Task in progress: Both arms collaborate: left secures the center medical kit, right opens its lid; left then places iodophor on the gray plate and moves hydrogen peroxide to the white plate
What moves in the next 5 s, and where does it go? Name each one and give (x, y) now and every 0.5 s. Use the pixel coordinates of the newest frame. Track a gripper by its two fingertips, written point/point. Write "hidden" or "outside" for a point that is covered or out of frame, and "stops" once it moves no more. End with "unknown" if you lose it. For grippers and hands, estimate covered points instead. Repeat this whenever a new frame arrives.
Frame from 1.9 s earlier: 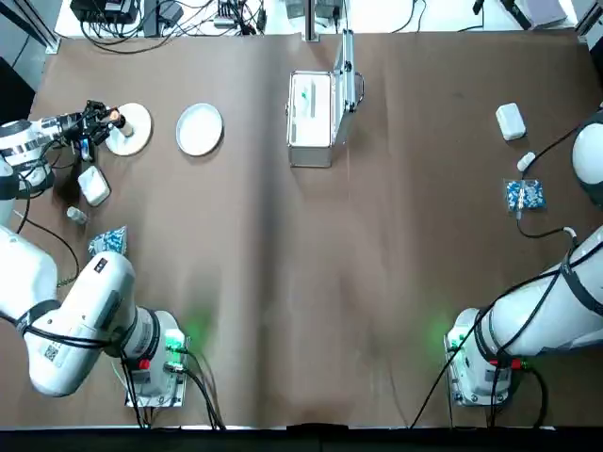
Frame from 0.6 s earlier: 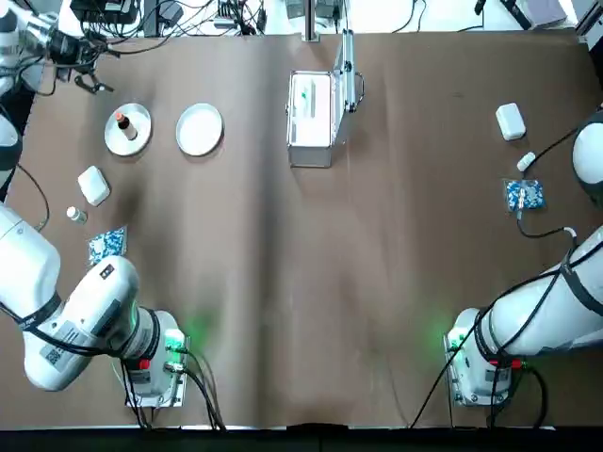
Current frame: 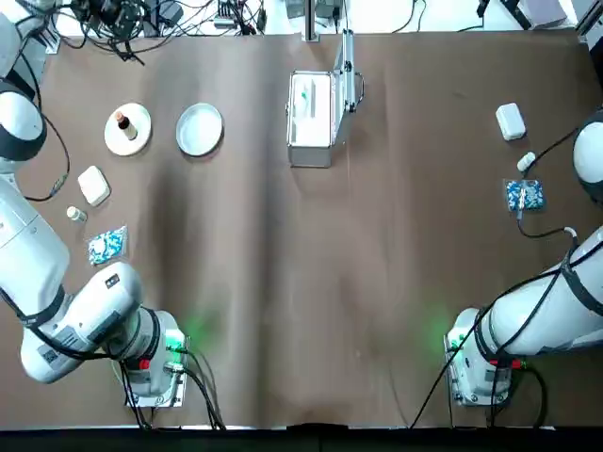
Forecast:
left gripper: (144, 65)/(154, 30) (168, 59)/(185, 28) (192, 54)/(216, 27) (220, 73)/(246, 60) (252, 99)/(279, 94) (268, 107)/(295, 102) (281, 114)/(305, 109) (285, 115)/(304, 111) (284, 110)/(299, 106) (284, 105)/(299, 101) (288, 109)/(304, 105)
right gripper: (481, 17)/(514, 11) (481, 19)/(514, 13) (481, 21)/(514, 14) (482, 20)/(515, 14) (484, 20)/(516, 13) (485, 19)/(518, 13) (486, 18)/(519, 12) (489, 16)/(522, 10) (491, 12)/(524, 8) (494, 9)/(527, 4) (496, 7)/(529, 2)

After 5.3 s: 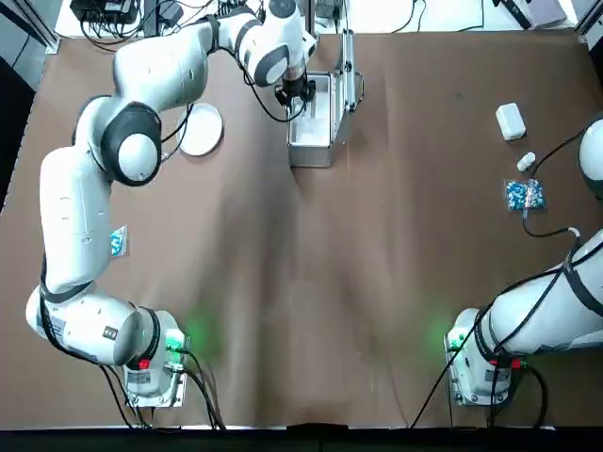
white hydrogen peroxide bottle with teal label: (301, 102) (300, 103) (300, 103) (300, 103) (300, 103) (300, 103) (300, 102) (299, 93) (288, 58) (250, 28) (226, 35)
left gripper: (290, 112)/(306, 108) (291, 111)/(307, 108) (292, 109)/(308, 106) (293, 110)/(308, 107) (294, 110)/(308, 107) (295, 110)/(306, 107) (295, 109)/(306, 106) (294, 99)/(306, 96) (284, 66)/(295, 61) (246, 36)/(258, 29) (220, 41)/(229, 31)

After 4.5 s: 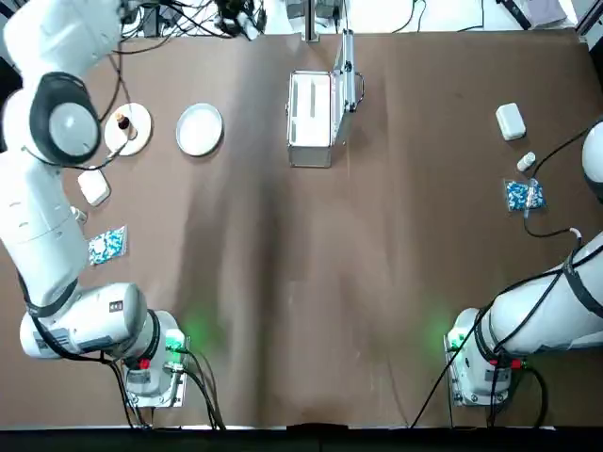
white hydrogen peroxide bottle with teal label: (248, 26) (224, 36) (210, 47) (201, 74) (199, 92) (198, 106) (198, 120) (198, 126) stops
left gripper: (244, 34)/(255, 26) (218, 41)/(227, 32) (203, 51)/(212, 40) (196, 74)/(202, 63) (194, 90)/(199, 79) (194, 105)/(199, 93) (194, 119)/(199, 107) (194, 124)/(199, 113) (192, 127)/(199, 110) (182, 120)/(194, 95) (178, 108)/(195, 84)

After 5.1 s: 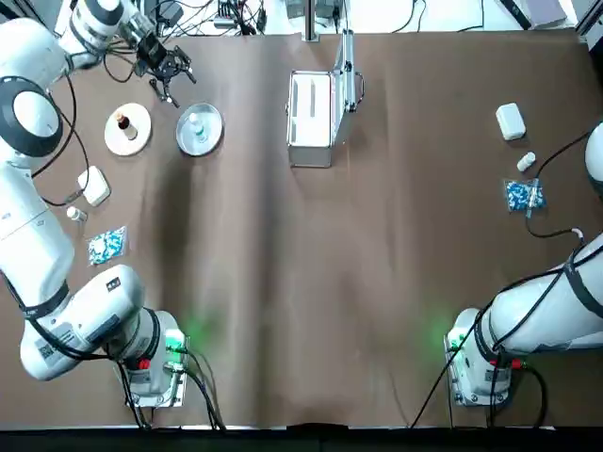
left gripper: (178, 106)/(195, 83) (187, 95)/(210, 78) (185, 78)/(210, 62) (172, 58)/(200, 49) (167, 52)/(197, 45) (164, 45)/(195, 38) (158, 32)/(190, 24) (149, 27)/(182, 21) (141, 30)/(176, 24) (139, 29)/(174, 24) (134, 25)/(170, 23)

